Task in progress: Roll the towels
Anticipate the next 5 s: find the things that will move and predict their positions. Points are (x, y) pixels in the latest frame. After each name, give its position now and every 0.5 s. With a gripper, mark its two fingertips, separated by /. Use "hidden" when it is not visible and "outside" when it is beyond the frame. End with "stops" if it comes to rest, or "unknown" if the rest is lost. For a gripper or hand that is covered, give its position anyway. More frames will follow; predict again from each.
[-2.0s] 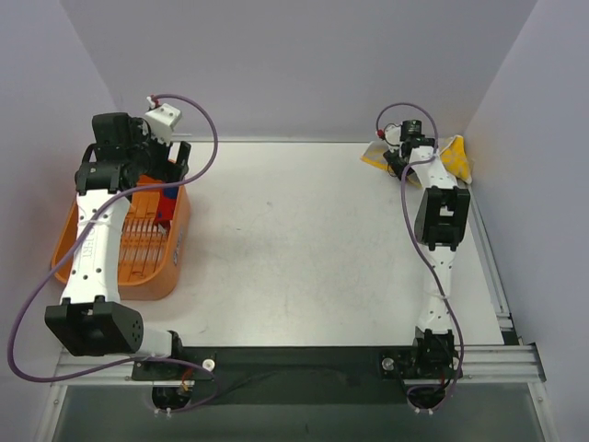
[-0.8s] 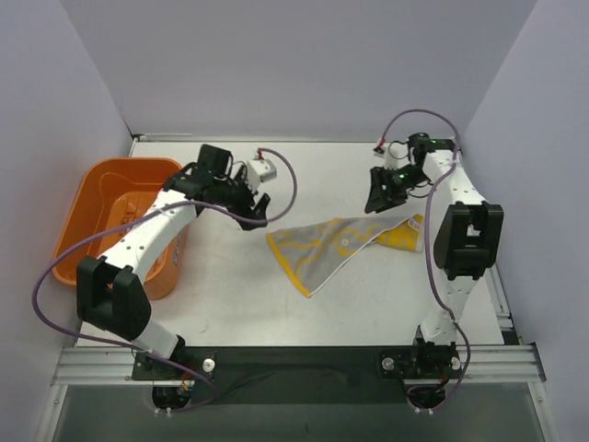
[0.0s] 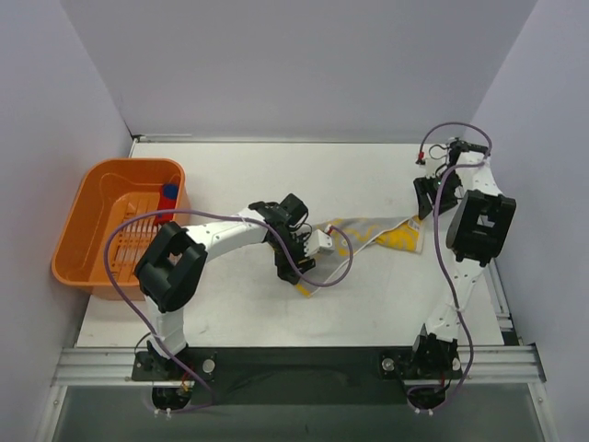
yellow and grey towel: (339, 246) (339, 246) (339, 246) (339, 247) (339, 247) (339, 246) (344, 218) (337, 219) (327, 232) (318, 243) (318, 243)
robot's left gripper: (296, 268)/(297, 283) (300, 271)/(300, 289) (309, 285)/(308, 302) (311, 283)/(310, 298) (319, 283)/(317, 299) (316, 290)/(316, 291) (276, 221)/(276, 221) (257, 132)/(257, 132) (247, 211)/(247, 211) (242, 251)/(246, 258) (246, 219)/(250, 226)
robot's right gripper: (420, 218)/(433, 216) (420, 218)/(421, 218) (418, 220)/(421, 219) (417, 223)/(420, 222) (418, 223)/(420, 223) (419, 223)/(421, 222) (426, 201)/(428, 200) (434, 131)/(437, 131) (416, 200)/(418, 199) (399, 263)/(409, 246) (393, 222)/(399, 217)

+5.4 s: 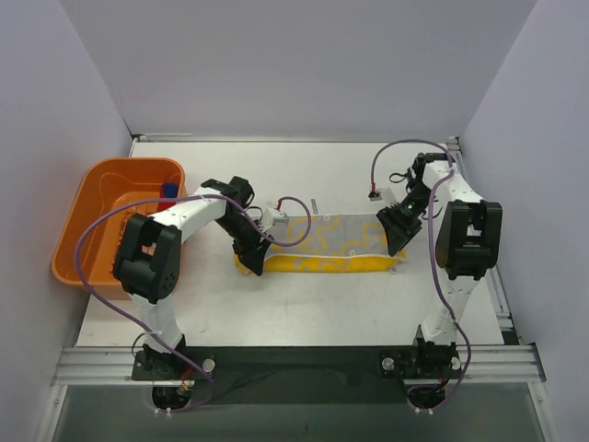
yellow and grey towel: (318, 243) (318, 243) (318, 243) (319, 243) (319, 244) (319, 245) (314, 258) (312, 263) (312, 263) (320, 242) (319, 237)
robot's left gripper: (258, 265)/(261, 273) (249, 278)/(249, 278) (238, 279)/(240, 292) (245, 268)/(248, 289) (251, 264)/(254, 281) (251, 270)/(251, 270) (239, 289)/(239, 290) (243, 274)/(243, 291) (245, 266)/(249, 273) (254, 246)/(259, 251) (248, 242)/(252, 247)
robot's right gripper: (390, 255)/(397, 250) (398, 271)/(400, 270) (401, 278)/(405, 273) (388, 279)/(399, 261) (395, 271)/(397, 268) (396, 270)/(397, 269) (398, 292)/(404, 277) (394, 270)/(404, 254) (390, 264)/(394, 262) (398, 259)/(402, 257) (403, 254)/(407, 253)

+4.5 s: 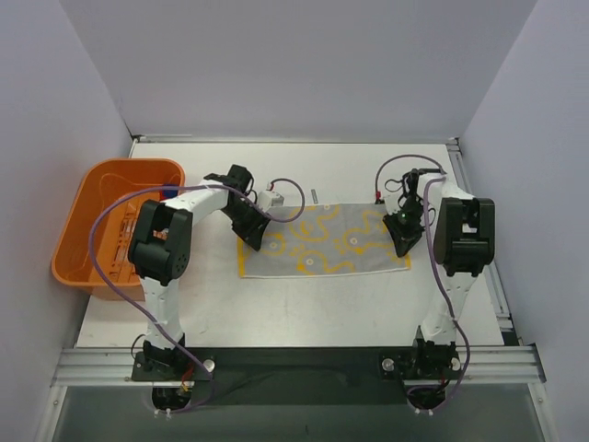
robot's left gripper: (255, 243)/(259, 248) (248, 243)/(252, 248) (240, 267)/(241, 268) (235, 268)/(235, 268) (235, 268)/(236, 269) (241, 264)/(243, 266) (247, 268)/(248, 270) (239, 272)/(239, 273) (245, 244)/(251, 254) (238, 207)/(245, 213) (236, 204)/(244, 209)
robot's right gripper: (399, 255)/(403, 254) (403, 254)/(407, 253) (400, 263)/(402, 262) (408, 286)/(410, 285) (398, 252)/(400, 251) (390, 256)/(392, 255) (389, 261)/(391, 261) (393, 267)/(395, 266) (383, 253)/(395, 247) (391, 214)/(402, 211) (390, 210)/(399, 207)

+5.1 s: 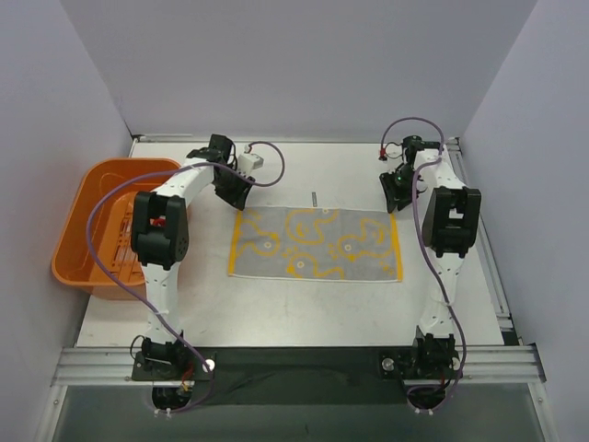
yellow and grey towel: (315, 244) (315, 244) (315, 244) (315, 244) (313, 245) (316, 244) (318, 248) (319, 253) (319, 259) (319, 256) (319, 252)
robot's left gripper: (235, 203)/(243, 208) (234, 202)/(243, 209) (234, 202)/(243, 209) (234, 203)/(243, 209) (239, 203)/(244, 206) (243, 205)/(243, 205) (241, 207)/(241, 207) (236, 227)/(236, 227) (236, 260)/(236, 260) (240, 248)/(240, 248) (237, 236)/(237, 236)
robot's right gripper: (389, 211)/(397, 209) (387, 212)/(395, 210) (383, 214)/(389, 212) (384, 214)/(386, 213) (385, 215)/(387, 214) (391, 210)/(393, 210) (396, 204)/(398, 203) (405, 221)/(407, 221) (402, 253)/(404, 253) (399, 246)/(401, 246) (404, 240)/(406, 239)

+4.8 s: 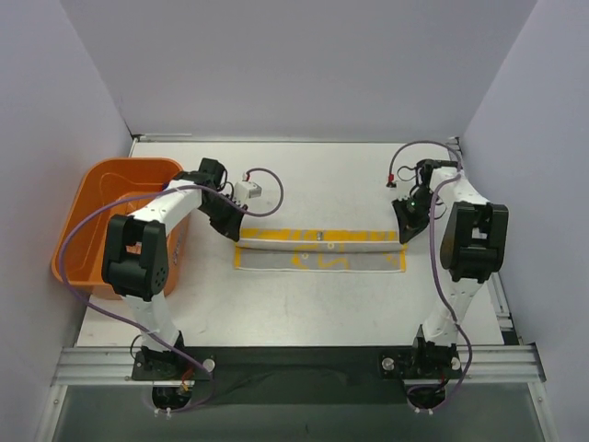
robot's left gripper: (238, 239)/(238, 239) (235, 253)/(235, 253) (237, 259)/(237, 259) (237, 249)/(237, 249) (239, 262)/(240, 263) (235, 250)/(242, 259) (234, 233)/(244, 239) (233, 237)/(243, 241) (236, 240)/(245, 243) (232, 242)/(242, 244) (238, 244)/(242, 244)
robot's right gripper: (402, 242)/(404, 242) (402, 255)/(404, 255) (399, 263)/(401, 262) (405, 249)/(407, 248) (401, 260)/(403, 260) (399, 262)/(408, 259) (401, 237)/(409, 236) (399, 239)/(407, 239) (399, 245)/(405, 246) (401, 249)/(409, 251) (400, 248)/(403, 248)

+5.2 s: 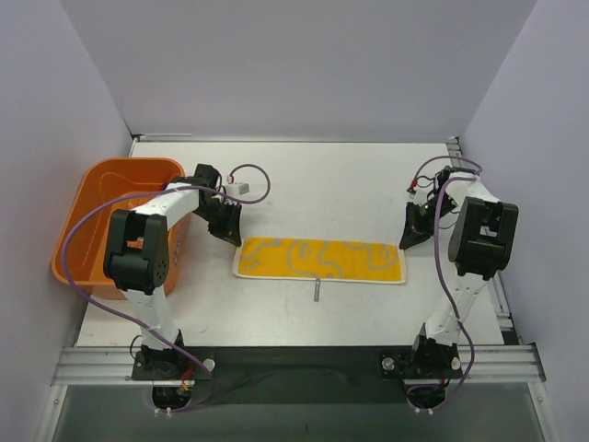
yellow and grey towel: (319, 261) (320, 257) (319, 254) (319, 254) (322, 253) (332, 246) (334, 244) (334, 245) (336, 243) (319, 245) (313, 246)
robot's left gripper: (239, 244)/(241, 244) (235, 239)/(235, 239) (236, 237)/(237, 237) (234, 228)/(239, 230) (243, 252)/(247, 254) (254, 256)/(258, 258) (254, 254)/(258, 257) (253, 254)/(258, 256) (253, 248)/(261, 252) stops
robot's right gripper: (400, 248)/(402, 248) (407, 249)/(409, 249) (403, 246)/(405, 246) (404, 241)/(412, 243) (395, 251)/(401, 252) (398, 231)/(412, 233) (403, 233)/(416, 234) (406, 237)/(408, 237) (399, 225)/(402, 225) (347, 233)/(350, 233) (328, 236)/(330, 237)

